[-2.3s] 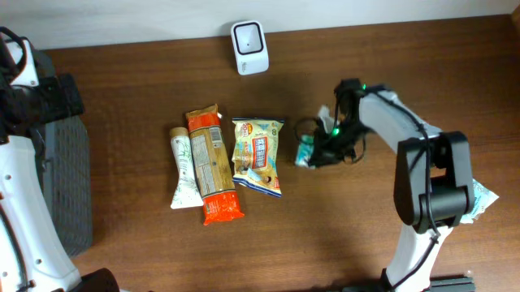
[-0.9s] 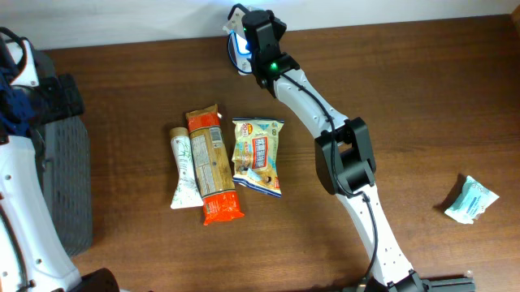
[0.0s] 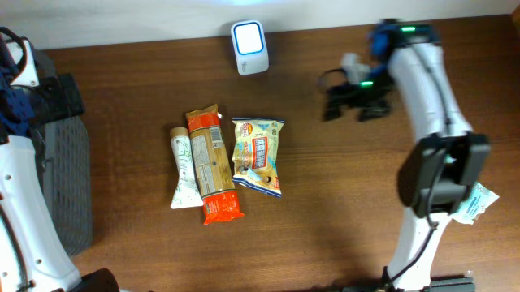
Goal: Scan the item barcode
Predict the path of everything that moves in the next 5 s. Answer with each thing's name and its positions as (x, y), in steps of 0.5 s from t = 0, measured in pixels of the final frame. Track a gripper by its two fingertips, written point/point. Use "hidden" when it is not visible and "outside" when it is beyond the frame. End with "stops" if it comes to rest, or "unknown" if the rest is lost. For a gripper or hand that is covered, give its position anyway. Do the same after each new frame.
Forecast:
pale yellow snack bag: (258, 156) (258, 156) (246, 132) (294, 143) (300, 148) (294, 151) (285, 142) (275, 131) (271, 130) (277, 129) (273, 108)
robot's right gripper: (333, 120)/(364, 122) (248, 187)/(260, 160) (251, 118)/(251, 118) (330, 130)/(355, 137) (271, 157)/(295, 142) (281, 156)/(285, 150) (327, 152)/(356, 159) (304, 136)/(304, 136) (300, 114)/(330, 111) (295, 132)/(306, 118) (286, 109)/(286, 109)

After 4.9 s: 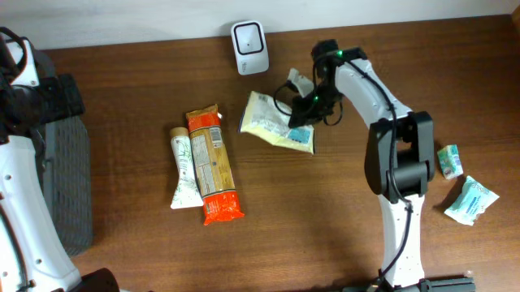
pale yellow snack bag: (278, 123) (253, 48) (270, 16) (272, 10) (363, 68) (412, 135) (431, 161) stops
orange spaghetti packet: (213, 165) (213, 165) (213, 165) (213, 165) (213, 165) (213, 165) (210, 166) (250, 157) (270, 158) (262, 159) (269, 93)
robot's right gripper: (297, 124)/(298, 124) (286, 78)/(286, 77) (290, 4)/(290, 4) outside (397, 69)/(397, 69) (424, 102)/(451, 116) (219, 170)/(233, 168) (283, 145)/(284, 145) (266, 169)/(294, 148) (275, 172)/(283, 163) (280, 107)/(280, 107)

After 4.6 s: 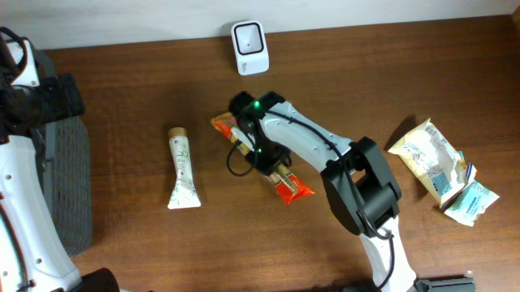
small green tissue pack: (457, 166) hidden (457, 166) (457, 166) hidden hidden (467, 176) (467, 176) (467, 176) (467, 176) hidden
pale yellow snack bag: (431, 161) (431, 161) (431, 161) (431, 161) (436, 165) (442, 171) stops
orange spaghetti packet: (262, 158) (271, 76) (276, 24) (313, 50) (382, 90) (405, 122) stops
white tube with gold cap: (183, 170) (183, 170) (183, 170) (183, 170) (183, 170) (183, 170) (191, 167) (229, 156) (243, 158) (254, 125) (266, 60)
robot's right gripper: (271, 171)/(278, 164) (282, 95)/(282, 95) (293, 34)/(294, 33) (290, 60)/(291, 59) (423, 119)/(425, 120) (293, 97)/(321, 99) (185, 170)/(204, 160) (247, 158)/(253, 158) (257, 162)/(278, 151) (252, 153)/(252, 153) (282, 85)/(283, 85)

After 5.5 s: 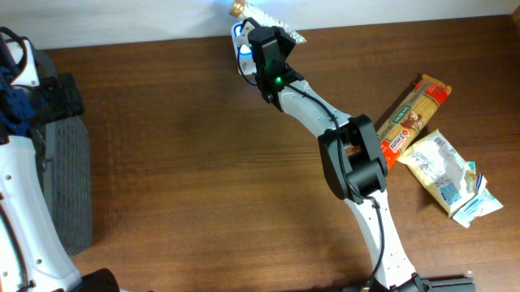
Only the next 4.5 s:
small green tissue pack: (467, 176) (470, 178) (475, 183) stops
white tube with gold cap: (267, 23) (310, 54) (414, 125) (428, 135) stops
robot's left gripper: (28, 96)/(84, 85) (28, 96)/(84, 85) (28, 96)/(84, 85) (28, 96)/(84, 85) (27, 96)/(83, 85) (27, 96)/(84, 85) (83, 107)/(132, 96) (114, 181)/(158, 173) (110, 193)/(153, 181) (110, 193)/(153, 181)
robot's right gripper: (290, 28)/(291, 27) (284, 41)/(284, 40) (429, 135)/(443, 142) (424, 103)/(481, 111) (411, 149)/(460, 153) (383, 171)/(421, 178) stops

